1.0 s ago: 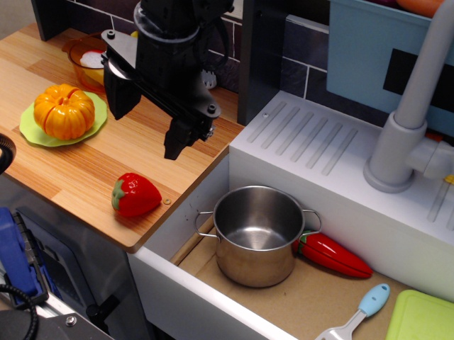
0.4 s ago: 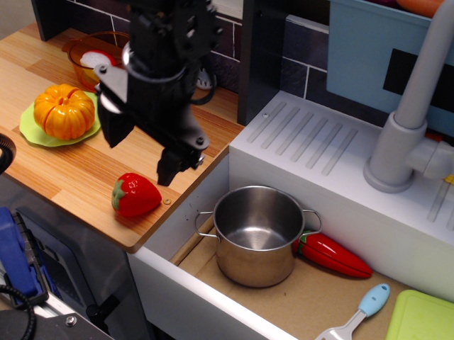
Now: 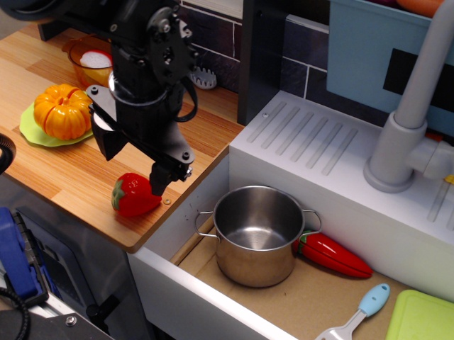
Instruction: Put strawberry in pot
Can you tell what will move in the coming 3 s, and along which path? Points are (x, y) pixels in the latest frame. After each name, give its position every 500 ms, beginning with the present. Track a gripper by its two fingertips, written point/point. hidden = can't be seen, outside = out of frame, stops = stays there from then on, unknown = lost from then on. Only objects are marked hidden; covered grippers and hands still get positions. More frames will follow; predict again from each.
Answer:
red toy strawberry: (135, 195) (135, 195) (135, 195) (139, 196) (151, 193) (215, 174) (263, 188)
black robot gripper: (109, 159)/(156, 195) (105, 165)/(150, 198) (103, 174)/(146, 204) (113, 190)/(153, 216) (126, 189)/(165, 211) (190, 173)/(232, 192) (237, 187)/(284, 204)

